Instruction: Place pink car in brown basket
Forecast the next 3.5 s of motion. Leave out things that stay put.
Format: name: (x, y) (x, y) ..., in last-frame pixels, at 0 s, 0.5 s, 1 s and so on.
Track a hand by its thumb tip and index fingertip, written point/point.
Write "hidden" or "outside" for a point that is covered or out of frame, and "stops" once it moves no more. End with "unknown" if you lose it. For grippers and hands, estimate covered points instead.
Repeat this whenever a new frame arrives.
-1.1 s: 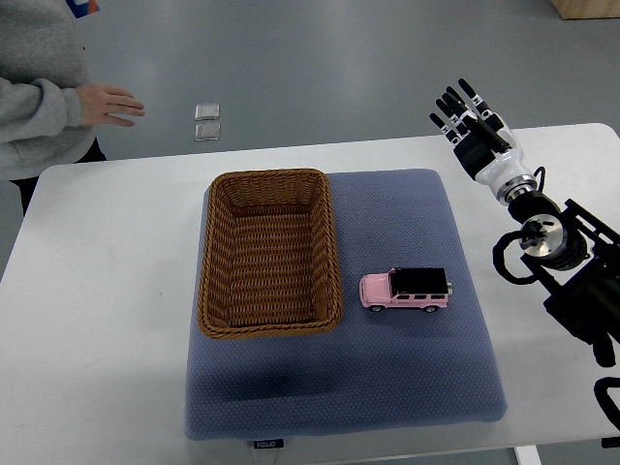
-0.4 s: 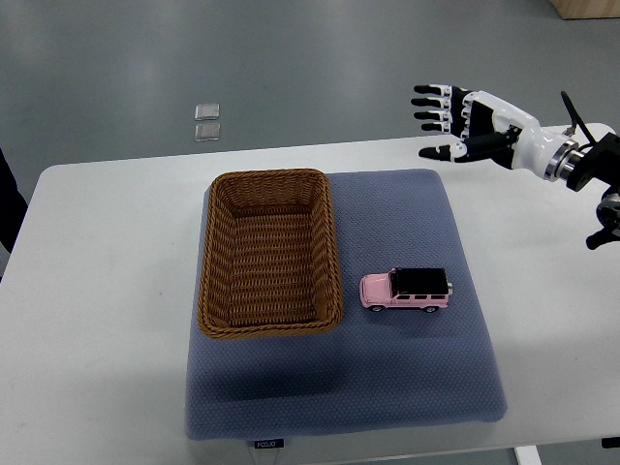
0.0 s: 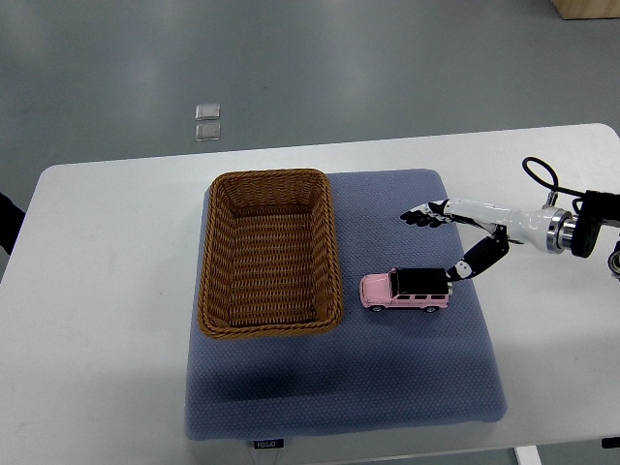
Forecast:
pink toy car: (405, 290) (405, 290) (413, 281) (423, 240) (372, 204) (271, 226) (259, 259) (274, 260)
black and white robot hand: (449, 277)/(402, 217) (426, 309)/(394, 250) (429, 301)/(402, 254) (437, 254)/(416, 215) (388, 217)/(369, 175) (287, 237)/(270, 197) (277, 251)/(257, 208) (296, 176)/(280, 107)

